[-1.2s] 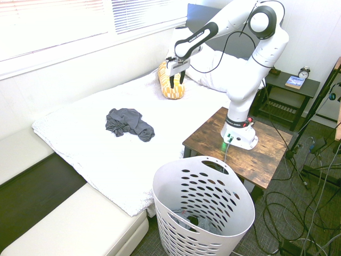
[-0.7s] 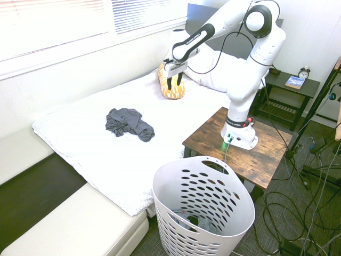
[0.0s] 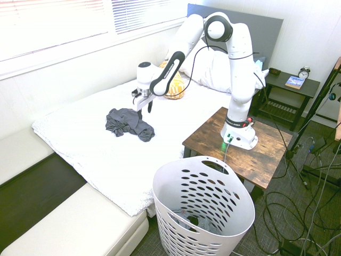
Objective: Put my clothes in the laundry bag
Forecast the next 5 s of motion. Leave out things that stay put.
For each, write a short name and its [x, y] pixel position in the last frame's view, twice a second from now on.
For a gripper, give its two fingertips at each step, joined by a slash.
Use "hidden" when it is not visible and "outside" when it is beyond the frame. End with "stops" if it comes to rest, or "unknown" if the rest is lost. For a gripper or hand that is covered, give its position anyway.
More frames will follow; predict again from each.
dark gray shirt: [129, 124] [129, 124] [129, 124] [129, 124] [128, 124] [127, 121] [127, 111] [159, 110] [185, 130] [188, 158] [188, 163]
robot gripper: [141, 119]/[149, 113] [140, 134]/[149, 128] [140, 135]/[146, 131] [139, 135]/[142, 133] [140, 133]/[142, 131] [137, 114]/[139, 113] [133, 80]/[135, 79] [177, 52]/[177, 50] [217, 89]/[216, 85] [226, 169]/[224, 163] [211, 157]/[211, 145]

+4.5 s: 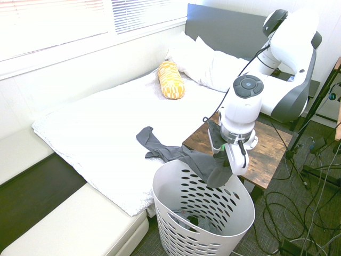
dark gray shirt: [188, 158] [188, 163] [189, 167] [189, 167] [189, 167] [189, 167] [189, 167] [189, 167] [189, 167] [187, 166] [182, 163]
robot gripper: [226, 169]/[224, 163] [210, 156]/[210, 144] [188, 139]/[190, 124] [160, 119]/[167, 110] [153, 135]/[161, 127] [150, 149]/[158, 142] [151, 153]/[159, 146] [152, 151]/[157, 147] [153, 149]/[155, 148] [151, 140]/[153, 138] [150, 129]/[152, 127]

